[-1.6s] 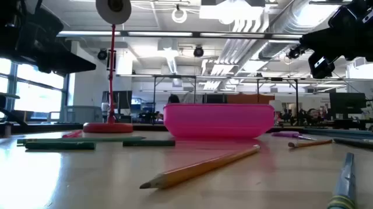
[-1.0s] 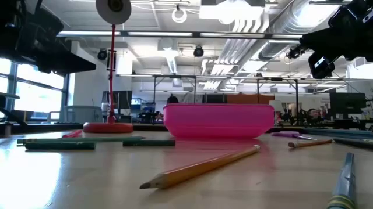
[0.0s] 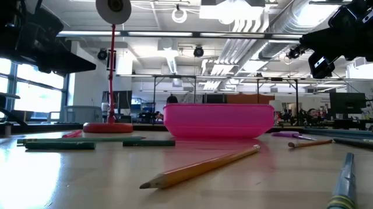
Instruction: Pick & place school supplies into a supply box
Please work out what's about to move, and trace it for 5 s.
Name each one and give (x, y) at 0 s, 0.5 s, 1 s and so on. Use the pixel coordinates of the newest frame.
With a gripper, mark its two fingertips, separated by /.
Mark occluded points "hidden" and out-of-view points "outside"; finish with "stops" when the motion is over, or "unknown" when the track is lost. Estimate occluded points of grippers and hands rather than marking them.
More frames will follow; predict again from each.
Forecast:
robot's left gripper: (97, 68)/(96, 67) (97, 68)/(96, 68) (97, 68)/(96, 67) (97, 68)/(96, 67) (97, 68)/(96, 68) (97, 68)/(96, 68) (97, 68)/(96, 67) (97, 68)/(96, 68) (97, 68)/(96, 68) (97, 68)/(96, 67) (100, 59)/(100, 58)
robot's right gripper: (302, 40)/(302, 40) (302, 40)/(302, 40) (302, 40)/(302, 40) (302, 40)/(302, 40) (302, 40)/(302, 40) (302, 40)/(302, 40) (301, 40)/(301, 40) (292, 27)/(292, 27) (292, 33)/(292, 33) (292, 65)/(295, 67) (287, 66)/(291, 67)

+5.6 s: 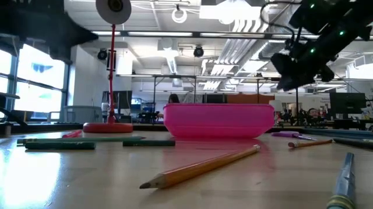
pink plastic supply box: (219, 121) (219, 121) (219, 121) (219, 121) (219, 121) (219, 121) (219, 121) (222, 121) (227, 122) (234, 125) (240, 130)
purple pen: (293, 135) (293, 135) (293, 135) (293, 135) (291, 135) (270, 105) (248, 76) hidden hidden hidden hidden
robot's left gripper: (100, 33)/(100, 32) (105, 24)/(106, 23) (109, 31)/(110, 30) stops
robot's right gripper: (278, 91)/(283, 92) (287, 117)/(293, 116) (292, 122)/(298, 120) (295, 136)/(301, 134) (296, 139)/(297, 138) (280, 104)/(280, 104) (232, 57)/(232, 57) (193, 84)/(193, 84) (194, 108)/(194, 108) (200, 122)/(200, 122) (199, 125)/(200, 124)

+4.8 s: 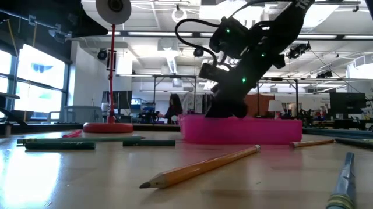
pink marker: (72, 134) (72, 134) (72, 134) (72, 134) (72, 134) (72, 134) (67, 134) (53, 134) (67, 133) (99, 133) (126, 135)
robot's left gripper: (109, 31)/(110, 30) (109, 31)/(110, 30) (106, 48)/(106, 47) (106, 62)/(108, 62) (109, 63)/(111, 61) (91, 94)/(95, 91) (79, 117)/(87, 115) (73, 131)/(83, 130) (77, 132)/(80, 132) (114, 114)/(115, 113) (127, 109)/(132, 105)
robot's right gripper: (201, 126)/(201, 126) (190, 115)/(191, 112) (171, 90)/(173, 89) (165, 81)/(167, 80) (166, 82)/(168, 82) (166, 82)/(168, 82) (166, 83)/(169, 82) (166, 83)/(169, 82) (166, 83)/(169, 82) (165, 78)/(167, 77) (167, 80)/(168, 80)

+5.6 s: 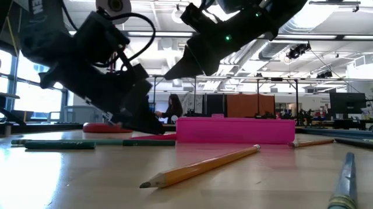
pink marker: (159, 138) (164, 138) (159, 138) (149, 136) (147, 136) (147, 136) (145, 136) (147, 127) (157, 113) (191, 92) hidden
green pencil: (79, 142) (86, 142) stops
robot's left gripper: (160, 132)/(165, 131) (169, 125)/(176, 122) (158, 144)/(165, 145) (147, 144)/(153, 147) (146, 150)/(153, 151) (148, 152)/(155, 154) (150, 154)/(155, 155) (155, 143)/(159, 144) (169, 106)/(172, 106) (226, 89)/(228, 88) (252, 125)/(255, 125)
robot's right gripper: (166, 77)/(168, 76) (168, 80)/(170, 78) (168, 80)/(170, 79) (169, 81)/(171, 79) (169, 81)/(171, 80) (169, 81)/(171, 80) (169, 81)/(171, 80) (168, 80)/(170, 80) (178, 78)/(179, 77) (243, 52)/(242, 52) (330, 71)/(315, 72)

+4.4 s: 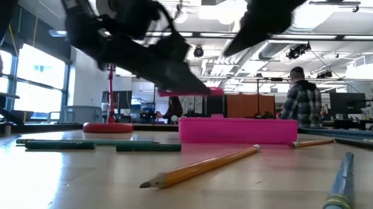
orange pencil: (311, 143) (311, 143) (311, 143) (308, 142) (305, 142) (300, 142) (297, 142) (297, 142) (295, 142) (296, 140) (307, 142)
robot's left gripper: (210, 93)/(212, 92) (252, 123)/(255, 123) (252, 120)/(259, 120) (270, 93)/(278, 90) (269, 91)/(277, 88) (269, 91)/(277, 89) stops
robot's right gripper: (228, 55)/(228, 54) (313, 60)/(301, 62) (329, 107)/(311, 107) (316, 144)/(304, 141) (314, 146)/(302, 142) (306, 123)/(297, 119) (300, 136)/(293, 131) (297, 139)/(289, 135) (302, 146)/(294, 143) (304, 147)/(303, 147) (327, 151)/(326, 151)

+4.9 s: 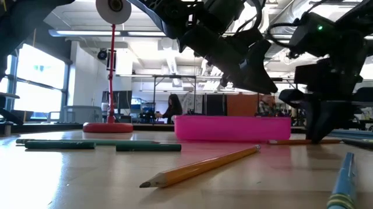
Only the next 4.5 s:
orange pencil: (305, 142) (313, 141) (289, 114) (257, 103) (232, 106) hidden hidden hidden hidden hidden
robot's left gripper: (268, 93)/(276, 91) (268, 93)/(276, 90) (256, 69)/(262, 67) (200, 19)/(203, 16) (146, 3)/outside (113, 7)/(116, 3) (89, 51)/(93, 47) (97, 47)/(97, 40) (91, 72)/(86, 64) (57, 89)/(40, 75)
robot's right gripper: (322, 151)/(321, 151) (325, 143)/(324, 143) (298, 116)/(298, 116) (238, 69)/(238, 69) (235, 117)/(235, 117) (238, 120)/(236, 119) (224, 83)/(222, 82) (172, 49)/(173, 50) (165, 36)/(166, 36) (166, 38)/(167, 38)

